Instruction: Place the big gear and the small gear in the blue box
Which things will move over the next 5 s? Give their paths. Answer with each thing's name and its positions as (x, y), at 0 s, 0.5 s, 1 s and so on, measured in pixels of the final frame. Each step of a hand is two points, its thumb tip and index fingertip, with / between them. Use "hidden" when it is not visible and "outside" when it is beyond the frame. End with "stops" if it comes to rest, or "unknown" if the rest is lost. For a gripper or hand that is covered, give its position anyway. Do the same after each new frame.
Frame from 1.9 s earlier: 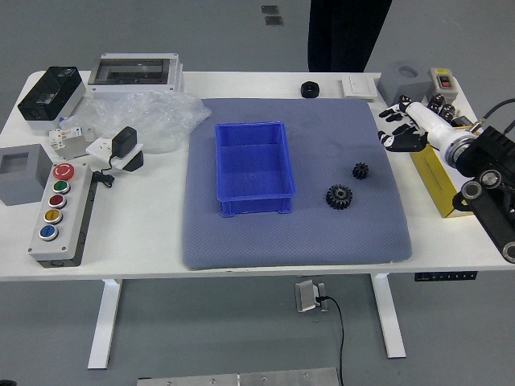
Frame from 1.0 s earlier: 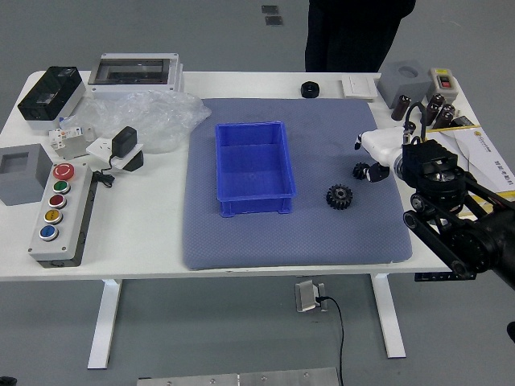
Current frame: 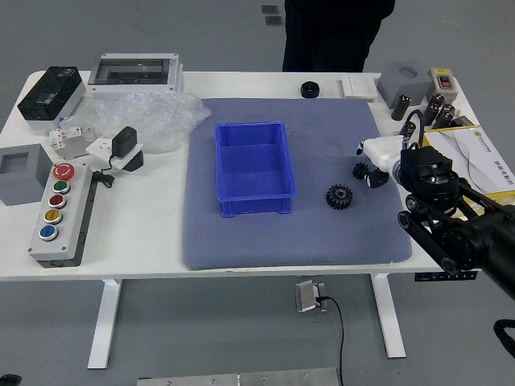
small black gear: (360, 170) (360, 170) (360, 170) (361, 171) (362, 166) (355, 141) (312, 116) (268, 131) (254, 165) (256, 179) (256, 179)
white and black robot hand: (366, 177)/(357, 154) (366, 180)/(357, 158) (364, 183)/(355, 161) (362, 183)/(356, 163) (362, 176)/(357, 159) (356, 152)/(351, 134) (316, 129)/(308, 109) (272, 145)/(263, 124) (254, 162)/(248, 124) (249, 161)/(249, 105) (300, 165)/(304, 123)

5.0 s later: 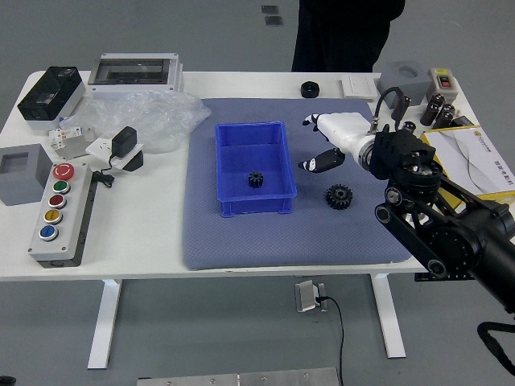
big black gear: (339, 197) (339, 197) (339, 197) (339, 197) (339, 197) (339, 198) (340, 189) (326, 144) (269, 131) (248, 145) (236, 149)
white and black robot hand: (300, 165)/(304, 123) (321, 187)/(324, 154) (329, 201)/(330, 170) (330, 209)/(332, 179) (328, 211)/(332, 185) (331, 202)/(334, 186) (332, 192)/(336, 177) (319, 148)/(323, 132) (262, 135)/(265, 118) (250, 144)/(255, 124) (285, 119)/(301, 87)

